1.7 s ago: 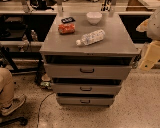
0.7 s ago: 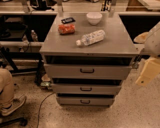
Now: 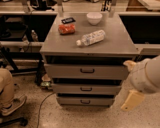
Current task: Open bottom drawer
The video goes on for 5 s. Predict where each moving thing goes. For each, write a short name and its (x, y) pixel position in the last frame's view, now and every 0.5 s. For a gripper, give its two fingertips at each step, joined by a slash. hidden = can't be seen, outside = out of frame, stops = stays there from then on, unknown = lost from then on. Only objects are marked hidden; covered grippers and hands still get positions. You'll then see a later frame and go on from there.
robot gripper with yellow fingers: (124, 63)/(122, 109) (116, 75)/(111, 116) (112, 81)/(106, 119) (110, 85)/(102, 118) (106, 89)/(99, 118) (106, 91)/(99, 119) (106, 95)/(100, 122) (106, 99)/(101, 124) (105, 102)/(100, 125) (100, 101)/(95, 122) (99, 99)/(95, 120)

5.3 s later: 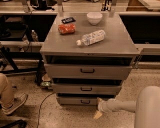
gray drawer with black handle: (86, 98) (86, 98) (86, 98) (86, 98) (86, 98) (85, 99) (85, 101) (85, 102) (85, 103) (85, 104) (85, 106)
robot gripper with yellow fingers: (97, 98)/(94, 118) (96, 96)/(92, 116) (95, 95)/(91, 114) (94, 95)/(90, 111) (93, 95)/(89, 108) (92, 97)/(90, 106) (92, 101)/(90, 107) (92, 103)/(90, 109) (92, 105)/(90, 112) (91, 106)/(90, 113) (92, 110)/(90, 116)

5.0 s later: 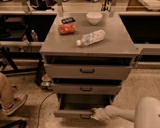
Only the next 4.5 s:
gray drawer with black handle: (85, 106) (85, 107) (85, 107) (85, 109) (85, 109) (85, 110) (85, 112) (85, 113) stops
robot gripper with yellow fingers: (92, 110)/(90, 116) (92, 111)/(91, 118) (92, 112)/(91, 119) (92, 115)/(91, 123) (92, 116)/(91, 123) (93, 118)/(91, 125) (93, 120)/(92, 127) (95, 122)/(93, 127) (98, 123)/(95, 127) (102, 123)/(99, 127)

